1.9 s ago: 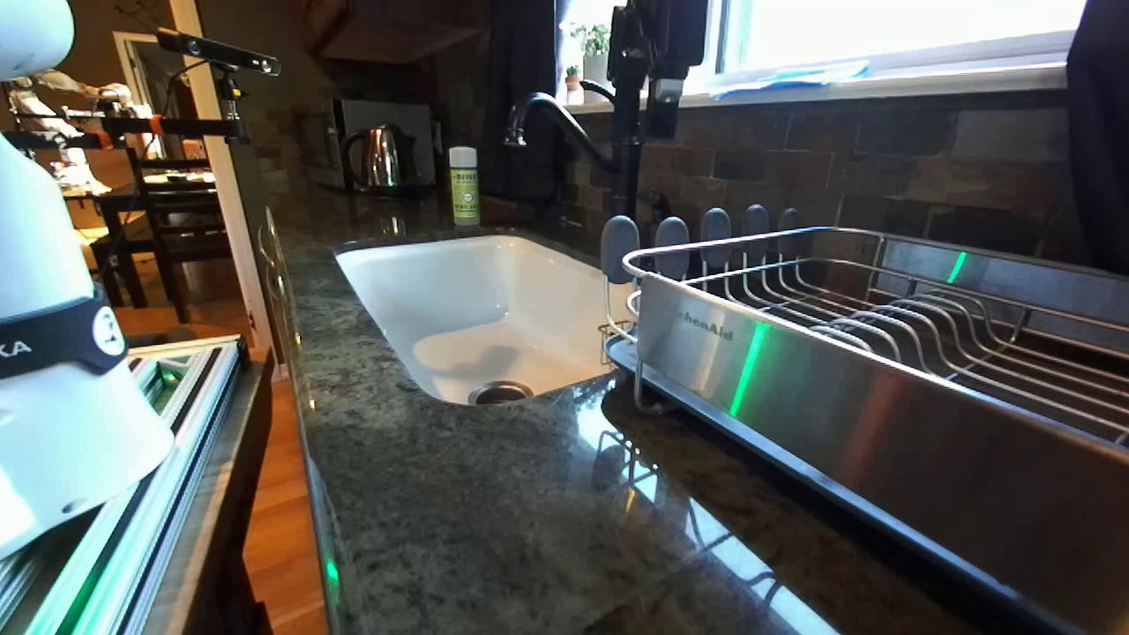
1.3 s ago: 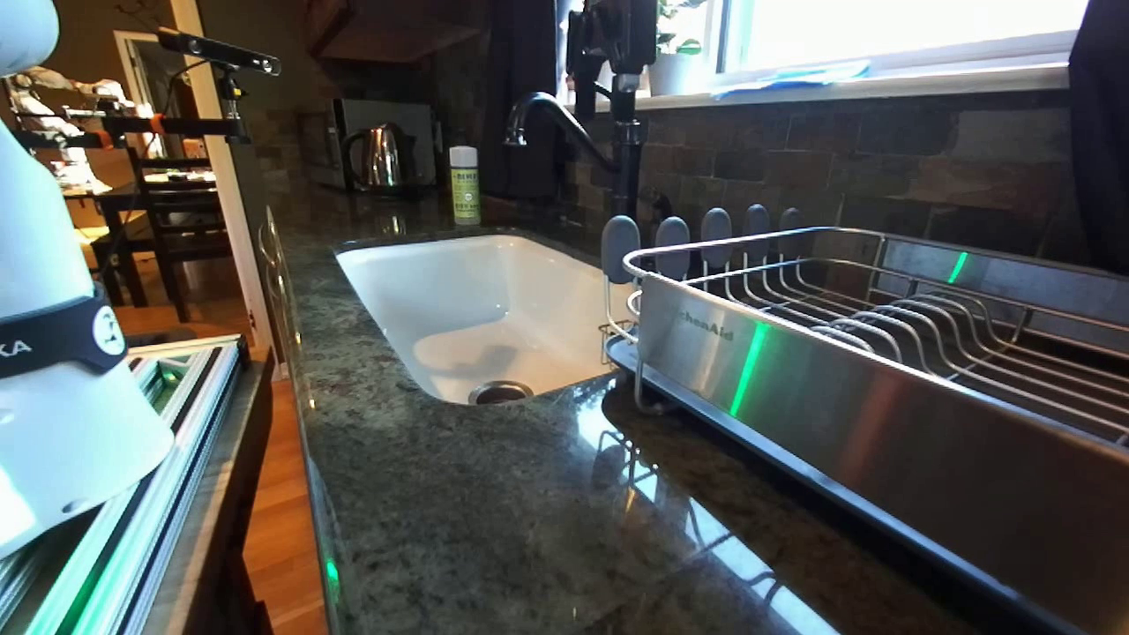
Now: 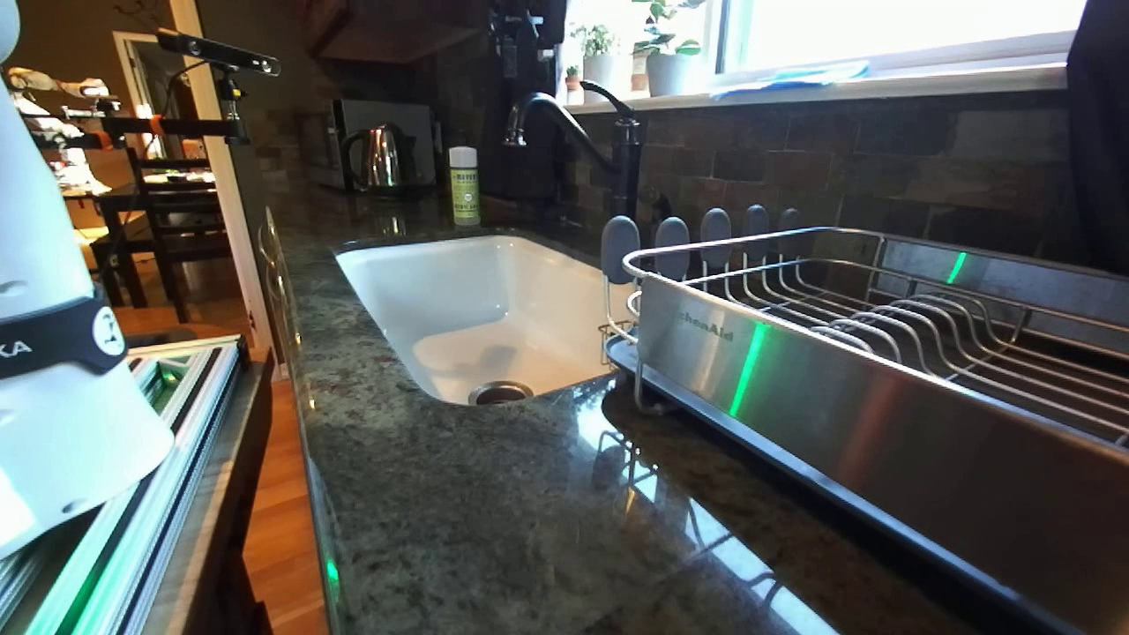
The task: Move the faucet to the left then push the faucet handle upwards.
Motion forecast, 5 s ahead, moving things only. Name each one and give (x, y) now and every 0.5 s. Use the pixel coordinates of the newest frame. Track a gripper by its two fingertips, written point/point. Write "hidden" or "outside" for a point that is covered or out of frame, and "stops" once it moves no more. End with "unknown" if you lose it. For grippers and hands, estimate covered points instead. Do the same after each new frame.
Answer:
black robot gripper: (510, 95)/(538, 93) (504, 103)/(537, 101) (515, 113)/(545, 109) (514, 116)/(544, 111) (511, 118)/(541, 112) (503, 119)/(532, 116) (494, 121)/(522, 119) stops

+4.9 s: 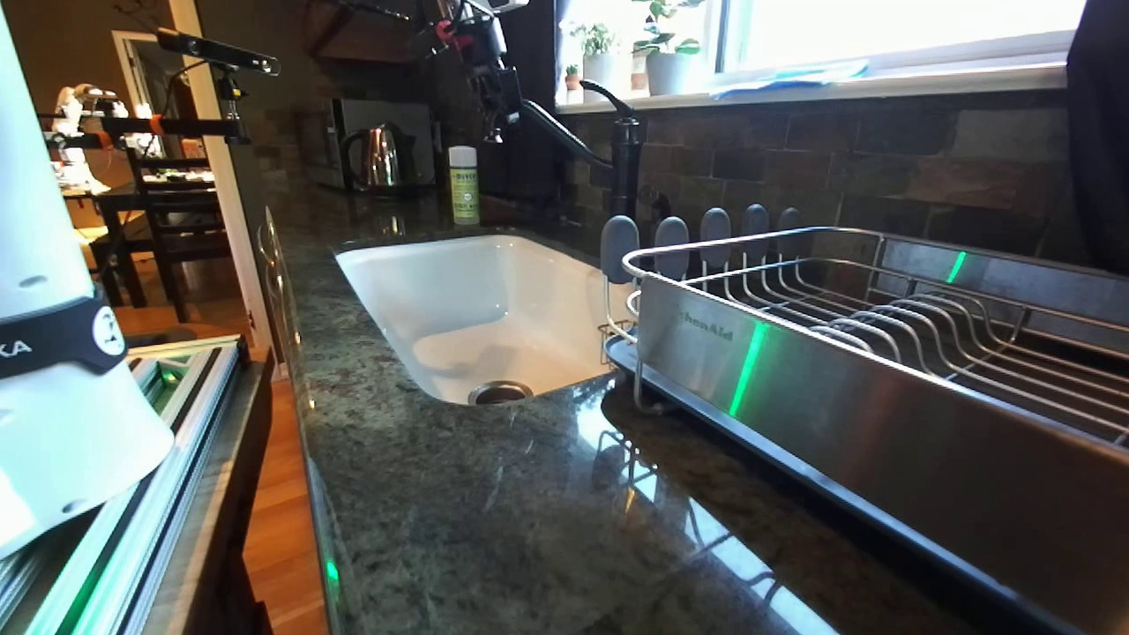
black robot gripper: (494, 131)/(515, 122) (490, 114)/(514, 103) (485, 97)/(514, 85) (494, 104)/(525, 93) (510, 102)/(542, 93) (535, 95)/(564, 87) (566, 91)/(591, 85) (578, 93)/(598, 91) (586, 89)/(601, 87) (594, 83)/(607, 81) (603, 77)/(615, 73)

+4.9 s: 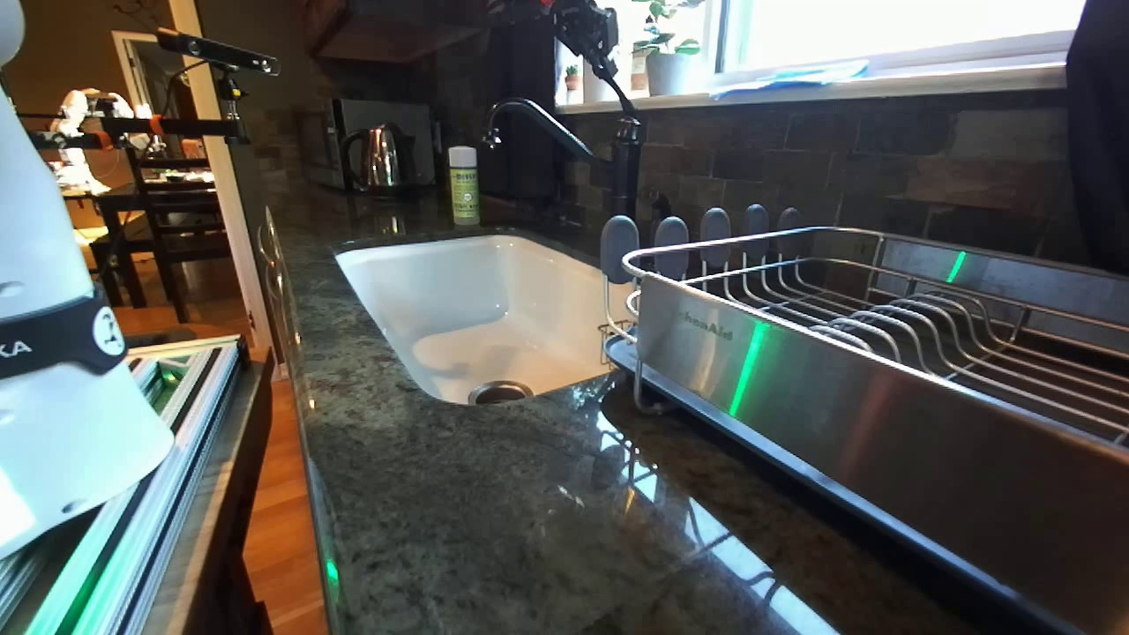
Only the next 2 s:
black robot gripper: (602, 78)/(614, 74) (606, 73)/(620, 69) (571, 86)/(603, 72) (530, 61)/(566, 45) (505, 46)/(543, 28)

